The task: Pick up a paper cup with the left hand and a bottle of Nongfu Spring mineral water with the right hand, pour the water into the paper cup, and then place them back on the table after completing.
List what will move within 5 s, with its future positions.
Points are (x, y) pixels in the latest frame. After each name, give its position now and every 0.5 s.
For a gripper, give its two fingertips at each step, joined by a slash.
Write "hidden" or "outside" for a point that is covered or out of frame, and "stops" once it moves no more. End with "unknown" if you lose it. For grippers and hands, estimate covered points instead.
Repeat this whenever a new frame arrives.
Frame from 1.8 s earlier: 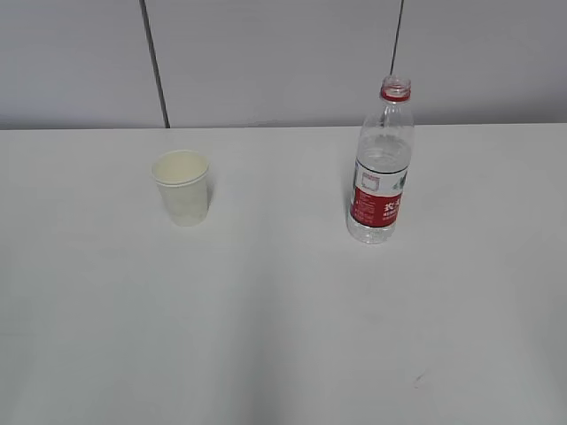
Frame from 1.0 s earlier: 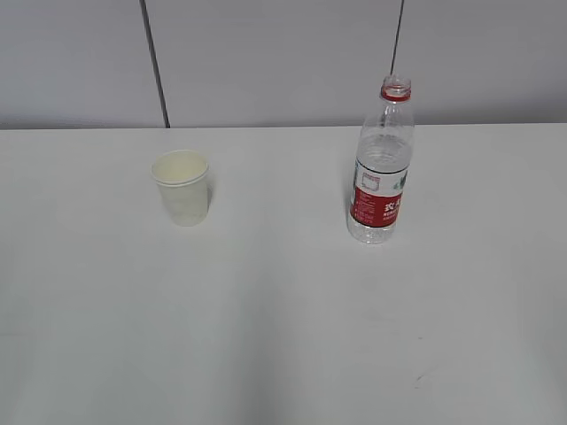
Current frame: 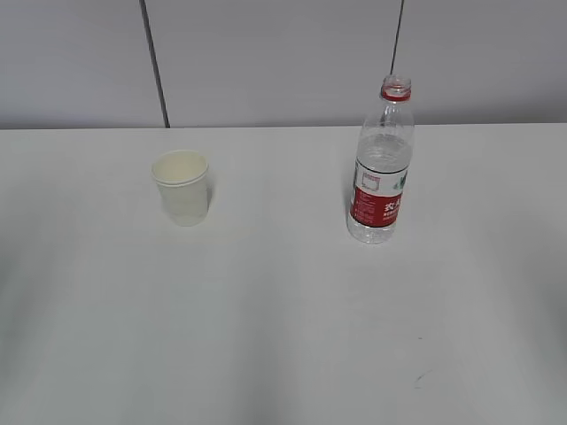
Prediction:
robot's left gripper: outside outside outside/(32, 171) (51, 202)/(85, 208) (91, 220)/(130, 232) (152, 198)/(189, 208) (170, 178)/(204, 187) (179, 179)/(203, 186) stops
robot's right gripper: outside outside (556, 180)/outside (543, 183)/outside (546, 167)/outside (548, 152)/outside (549, 151)/outside (550, 145)/outside (524, 147)/outside (445, 184)/(493, 176) (411, 175)/(453, 166)

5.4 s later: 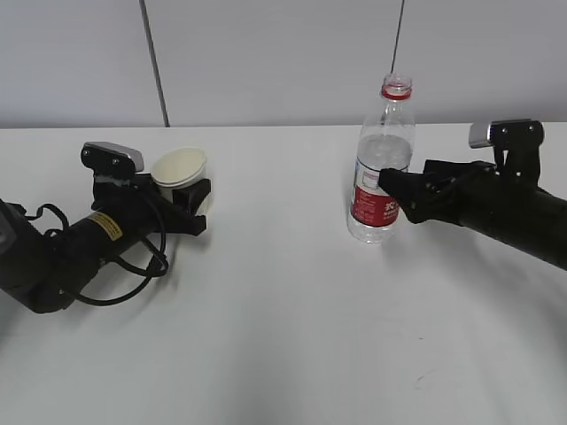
white paper cup: (182, 185) (182, 185) (182, 185) (184, 186) (194, 191) (219, 204) (248, 210) (271, 213) (279, 219) (287, 222) (293, 223)
clear water bottle with red label: (382, 166) (371, 161) (364, 158) (363, 154) (364, 153) (363, 154) (359, 154) (357, 155) (359, 154) (364, 153) (367, 149)
robot's left gripper: (182, 180)/(204, 187) (182, 180)/(204, 187) (182, 180)/(204, 187) (184, 181)/(206, 188) (194, 184)/(215, 194) (219, 198)/(237, 209) (267, 218)/(285, 232) (275, 204)/(293, 219) (282, 209)/(299, 225) (291, 211)/(308, 227) (299, 214)/(316, 231)
robot's right gripper: (388, 179)/(424, 171) (354, 177)/(388, 167) (340, 171)/(373, 161) (336, 165)/(365, 157) (340, 164)/(361, 158) (340, 167)/(360, 158) (341, 170)/(361, 158) (338, 170)/(357, 152) (342, 170)/(358, 147) (347, 167)/(359, 140) (354, 162)/(364, 133)

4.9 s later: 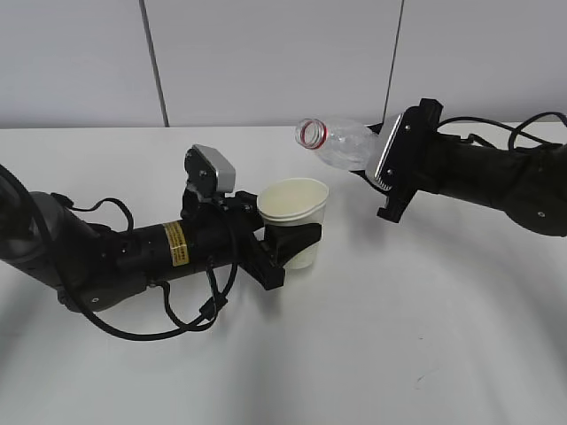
clear water bottle with red label: (366, 151) (371, 139) (375, 137) (374, 137) (375, 136) (376, 134) (376, 134) (376, 133) (376, 131) stops
robot's right gripper: (352, 163)/(363, 135) (362, 149)/(371, 119) (370, 146)/(377, 115) (371, 144)/(376, 113) (372, 141)/(376, 111) (374, 138)/(377, 108) (374, 137)/(377, 107) (374, 137)/(377, 106) (375, 135)/(377, 105) (375, 134)/(378, 104) (377, 130)/(380, 100)

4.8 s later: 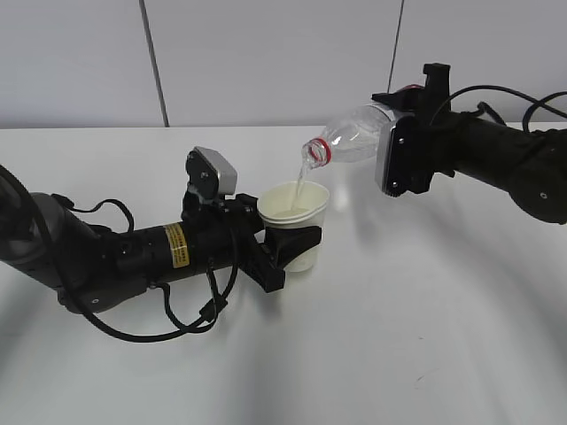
white paper cup: (293, 226) (292, 225) (289, 220) (278, 213) (243, 201) (209, 190) (181, 183) (164, 182) stops
clear water bottle with red label: (377, 127) (377, 129) (378, 124) (381, 117) (385, 115) (388, 113) (390, 111) (390, 108) stops
robot's left gripper: (298, 216)/(315, 233) (297, 215)/(314, 231) (294, 211)/(311, 226) (289, 205)/(308, 219) (260, 192)/(278, 204) (216, 178)/(235, 189) (176, 169)/(197, 178) (160, 171)/(182, 178) (160, 176)/(182, 183) (153, 175)/(184, 184) (137, 191)/(170, 200)
robot's right gripper: (377, 130)/(380, 100) (376, 135)/(382, 105) (373, 134)/(386, 106) (371, 138)/(391, 117) (370, 132)/(393, 124) (369, 128)/(392, 122) (368, 127)/(392, 121) (367, 123)/(391, 118) stops

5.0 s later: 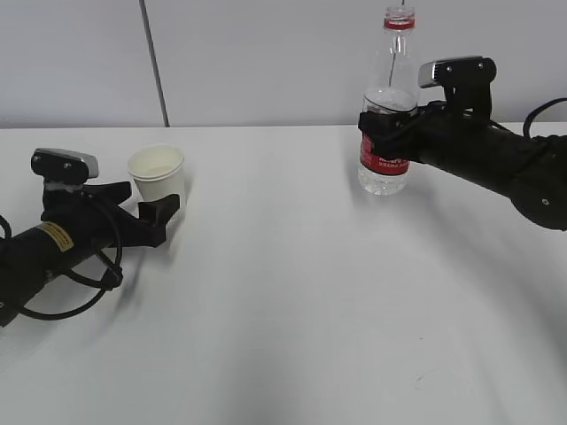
clear water bottle with red label: (389, 106) (381, 128) (377, 141) (377, 146) (378, 151) (378, 156) stops
robot's left gripper: (137, 191)/(170, 200) (117, 201)/(153, 209) (117, 201)/(153, 209) (118, 201)/(153, 209) (118, 201)/(154, 209) (116, 184)/(153, 194) (116, 190)/(152, 200) (116, 190)/(152, 200) (116, 191)/(152, 201) (103, 168)/(141, 179) (67, 169)/(110, 176)
robot's right gripper: (366, 121)/(390, 116) (358, 137)/(380, 132) (354, 158)/(375, 154) (355, 158)/(376, 153) (346, 163)/(377, 154) (351, 172)/(383, 163) (351, 178)/(387, 169) (356, 178)/(394, 168) (370, 205)/(409, 194) (404, 194)/(448, 179) (459, 153)/(506, 139)

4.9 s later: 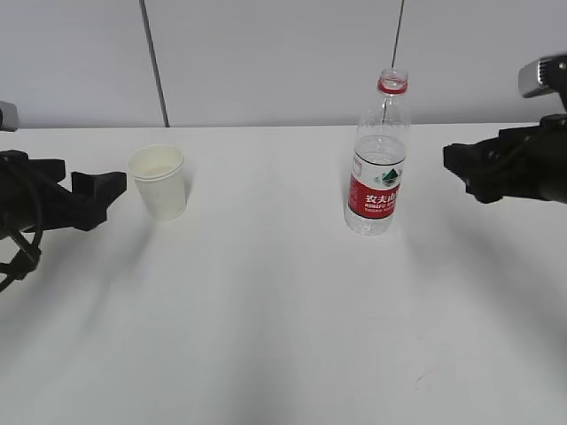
robot's left gripper: (74, 170)/(116, 178) (11, 181)/(59, 184) outside/(1, 236) outside outside outside stops
robot's right gripper: (449, 158)/(494, 144) (519, 127)/outside (565, 204)/outside (561, 218)/outside outside outside outside stops

